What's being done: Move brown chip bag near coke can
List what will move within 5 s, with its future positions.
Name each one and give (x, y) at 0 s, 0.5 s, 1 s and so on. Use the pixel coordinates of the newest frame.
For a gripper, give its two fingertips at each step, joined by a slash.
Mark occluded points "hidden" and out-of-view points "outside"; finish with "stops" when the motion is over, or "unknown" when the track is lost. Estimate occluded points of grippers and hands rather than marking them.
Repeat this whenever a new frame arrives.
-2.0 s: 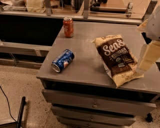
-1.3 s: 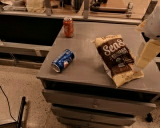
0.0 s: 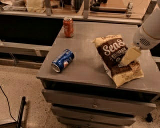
brown chip bag: (118, 59) (119, 57) (118, 50) (117, 33) (115, 25) (112, 21) (112, 16) (112, 10) (111, 7) (110, 4) (106, 5)
robot gripper with yellow fingers: (121, 64)/(125, 55) (123, 59)/(125, 55) (123, 52)/(124, 50) (123, 36)/(124, 34) (122, 28)/(122, 26) (119, 24)/(120, 22) (118, 19)/(118, 17) (117, 13)/(118, 11) (115, 9)/(116, 8) (113, 7)/(114, 5) (108, 8)/(109, 7)

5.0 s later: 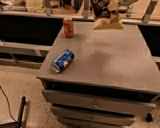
brown chip bag: (106, 5) (102, 10) (98, 14) (95, 19) (92, 21) (91, 23) (89, 24) (89, 26) (88, 28) stops
robot gripper with yellow fingers: (108, 8)/(109, 7) (104, 12)/(105, 10) (100, 15)/(101, 13) (96, 19)/(97, 17) (94, 21)/(95, 19) (92, 22)/(93, 20) (91, 23)/(92, 22) (89, 25)/(91, 23) (86, 27)/(92, 24) (84, 28)/(93, 25) (93, 25)/(95, 23)

